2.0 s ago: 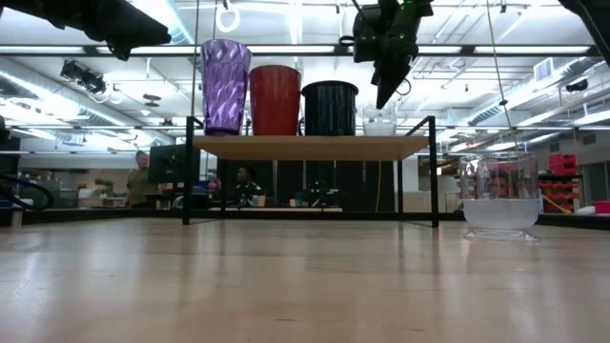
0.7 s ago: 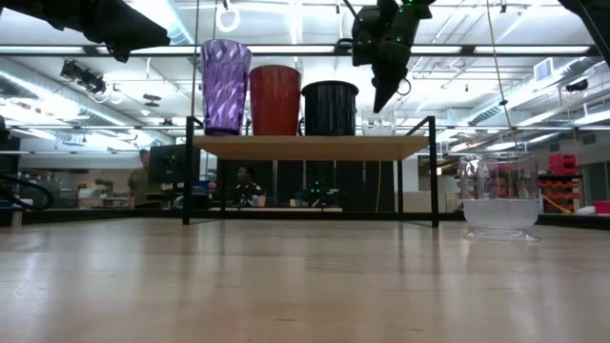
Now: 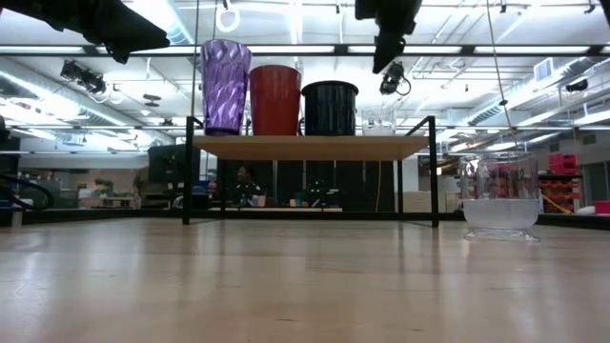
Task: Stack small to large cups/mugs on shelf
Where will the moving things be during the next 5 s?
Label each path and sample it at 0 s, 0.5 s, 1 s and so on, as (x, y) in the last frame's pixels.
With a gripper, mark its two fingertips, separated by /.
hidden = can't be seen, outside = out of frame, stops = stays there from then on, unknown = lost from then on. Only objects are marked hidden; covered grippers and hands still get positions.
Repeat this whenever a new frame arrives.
large clear glass mug: (499, 195) (499, 195) (499, 195) (499, 195) (494, 189) (437, 118) (402, 96) (392, 95) (395, 106) (393, 109) (395, 112)
robot's left gripper: (168, 44)/(165, 38) (167, 48)/(164, 42) (166, 50)/(163, 43) (164, 55)/(162, 47) stops
robot's right gripper: (376, 62)/(375, 73) (454, 86)/(439, 102) (506, 132)/(489, 142) (525, 169)/(508, 172) (510, 170)/(509, 170) (453, 96)/(453, 96) (394, 64)/(394, 64) (394, 80)/(394, 80) (394, 91)/(394, 92) stops

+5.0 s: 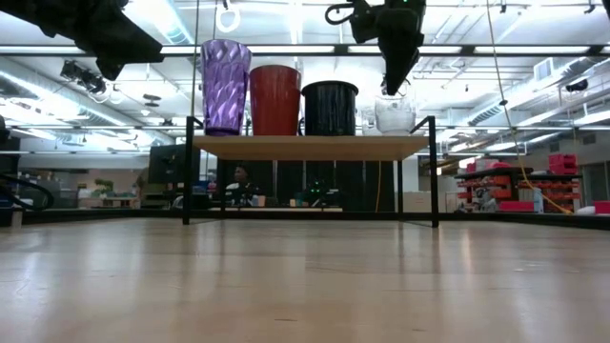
robot's left gripper: (163, 59)/(160, 51) (162, 59)/(160, 51) (162, 59)/(160, 51) (156, 60)/(152, 52) (165, 29)/(161, 20) (173, 39)/(170, 34) (172, 78)/(172, 76) (172, 83)/(172, 83) (172, 89)/(172, 89) stops
robot's right gripper: (391, 93)/(392, 95) (385, 94)/(386, 95) (377, 88)/(378, 89) (365, 35)/(367, 38) outside/(393, 0) (450, 7)/(446, 14) (471, 57)/(467, 62) (480, 78)/(479, 79) (476, 83)/(475, 85) stops

